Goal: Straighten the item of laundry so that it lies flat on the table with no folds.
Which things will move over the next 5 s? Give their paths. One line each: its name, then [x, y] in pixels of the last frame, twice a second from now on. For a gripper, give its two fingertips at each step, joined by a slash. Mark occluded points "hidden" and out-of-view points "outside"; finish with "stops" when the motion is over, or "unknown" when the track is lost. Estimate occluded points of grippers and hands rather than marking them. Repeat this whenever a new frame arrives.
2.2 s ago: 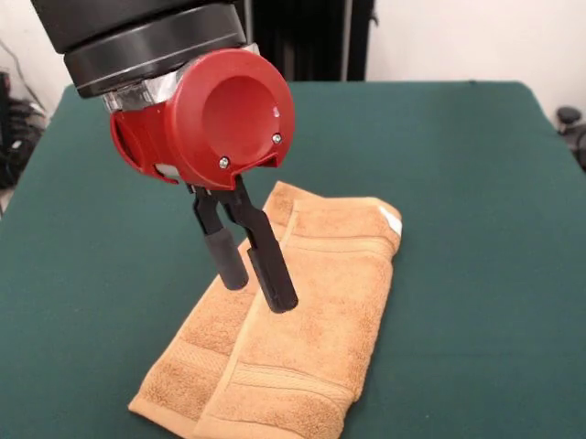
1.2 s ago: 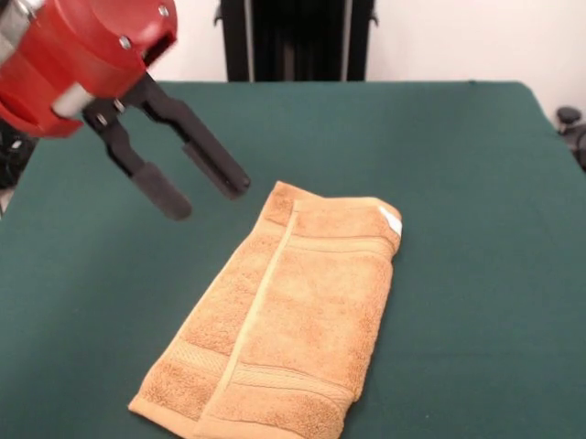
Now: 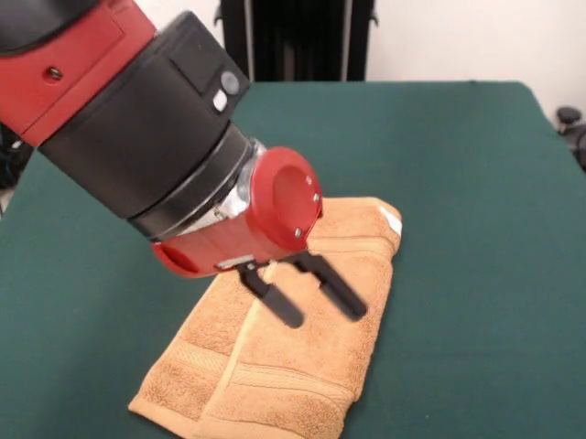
gripper: [352, 311]/[308, 317] [233, 360]/[188, 357] [144, 389]/[97, 382] [196, 410]/[150, 406] [263, 409]/[218, 408] [288, 406]/[243, 407] [296, 387]/[253, 390] [284, 374]/[241, 377] [273, 372]/[229, 374] [267, 384]/[223, 384] [284, 395]/[244, 394]

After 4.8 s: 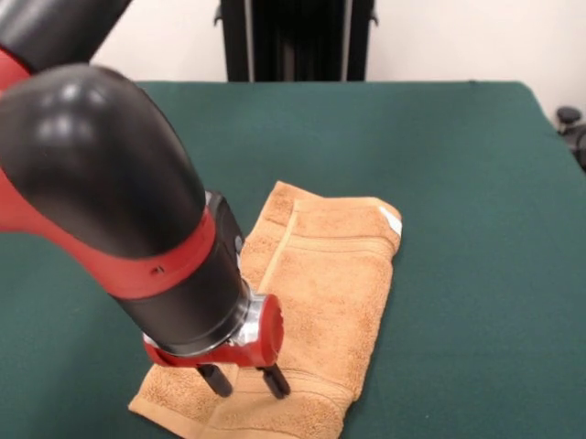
orange towel: [284, 324] [286, 325] [287, 326] [289, 326] [290, 326] [293, 327] [304, 330] [320, 327] [340, 333] stops
gripper: [278, 393]/[236, 392] [290, 396]/[250, 395] [318, 393]/[278, 394] [342, 390]/[304, 392] [351, 388]/[314, 391] [374, 380]/[337, 384] [429, 380]/[391, 386] [455, 381]/[416, 388] [481, 370]/[440, 379] [476, 359]/[434, 368] [449, 346]/[407, 355]

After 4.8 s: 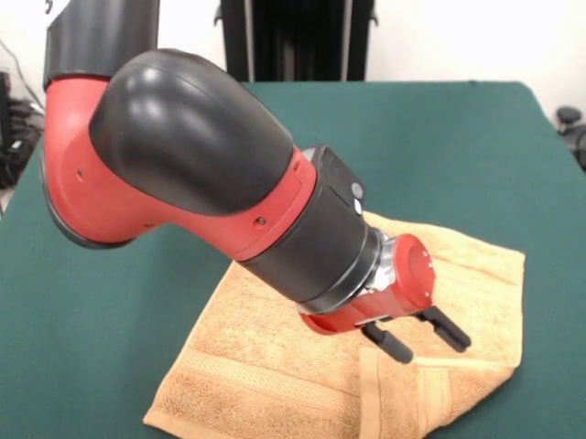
gripper: [463, 346]/[421, 355] [429, 341]/[389, 348] [384, 334]/[345, 339] [354, 342]/[316, 345] [353, 369]/[314, 370] [351, 382]/[314, 382] [354, 383]/[316, 383] [369, 396]/[329, 396] [394, 386]/[354, 387] [410, 382]/[371, 383] [416, 378]/[376, 379]

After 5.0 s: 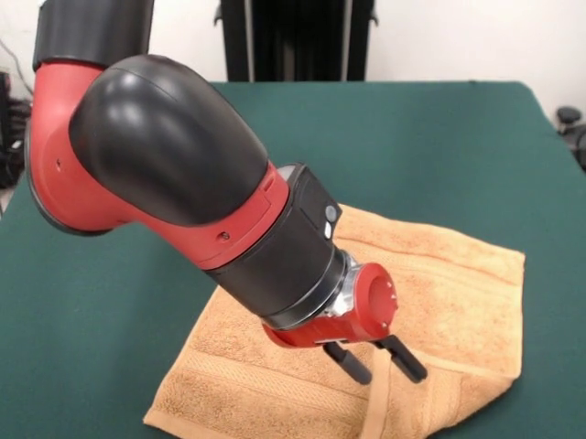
gripper: [416, 378]/[376, 379] [425, 357]/[386, 359] [415, 336]/[378, 339] [408, 336]/[370, 339] [399, 365]/[361, 367] [396, 396]/[358, 395] [390, 409]/[352, 408] [389, 411]/[352, 409] [392, 411]/[355, 410] [404, 403]/[366, 402] [432, 375]/[393, 377]

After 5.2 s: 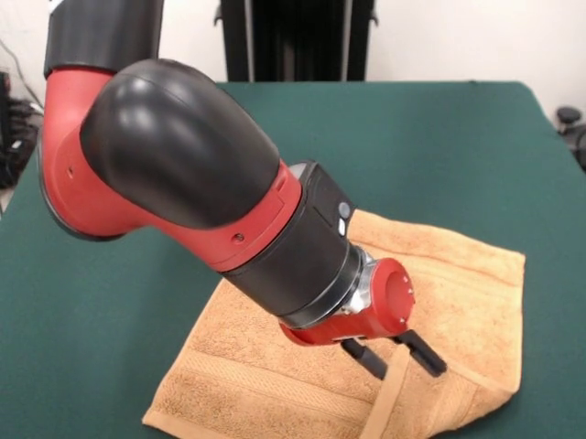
gripper: [435, 372]/[394, 374] [445, 366]/[403, 369] [455, 356]/[414, 360] [477, 318]/[435, 325] [486, 280]/[442, 292] [491, 272]/[445, 285] [441, 309]/[395, 317] [390, 339]/[346, 344] [352, 390]/[312, 389] [348, 406]/[311, 404] [376, 396]/[339, 396]

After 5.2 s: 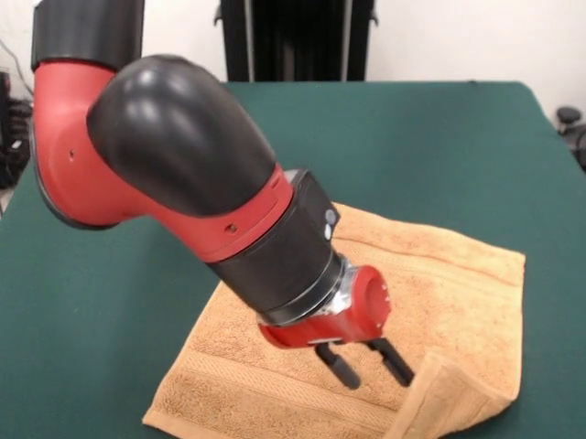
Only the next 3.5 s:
orange towel: [343, 338] [344, 338] [344, 338] [344, 338] [346, 340] [350, 344] stops
gripper: [402, 384]/[363, 386] [432, 362]/[389, 366] [433, 359]/[389, 364] [445, 358]/[400, 365] [508, 356]/[459, 366] [556, 373]/[504, 384] [565, 398]/[510, 408] [468, 370]/[413, 378]

